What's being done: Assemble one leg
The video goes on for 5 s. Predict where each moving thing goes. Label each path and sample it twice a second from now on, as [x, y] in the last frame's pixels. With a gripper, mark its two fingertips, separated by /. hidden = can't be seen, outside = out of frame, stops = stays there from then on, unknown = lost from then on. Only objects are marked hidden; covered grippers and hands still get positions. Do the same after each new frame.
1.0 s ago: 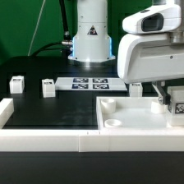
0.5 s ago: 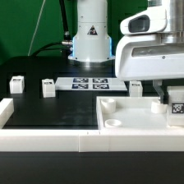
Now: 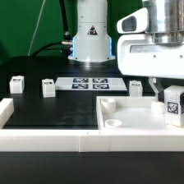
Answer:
gripper: [166, 102]/[182, 104] [167, 100]/[178, 104] [170, 100]/[177, 105] [162, 98]/outside [160, 100]/outside [162, 102]/outside [162, 103]/outside [171, 102]/outside [170, 102]/outside [168, 100]/outside [171, 99]/[181, 102]

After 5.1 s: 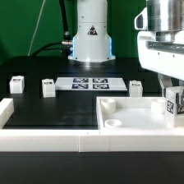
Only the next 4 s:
white table leg with tags: [177, 106] [177, 107] [177, 107] [177, 107] [176, 107] [174, 106] [170, 106] [157, 106] [155, 105]
white square tabletop: [139, 117] [139, 117] [139, 117] [139, 117] [138, 116] [136, 116] [135, 115] [127, 113] [125, 113]
gripper: [171, 98]/[181, 102] [165, 97]/outside [158, 99]/outside [158, 100]/outside [157, 102]/outside [167, 101]/[182, 100] [163, 99]/[180, 101] [149, 97]/[165, 101] [139, 95]/[168, 103]

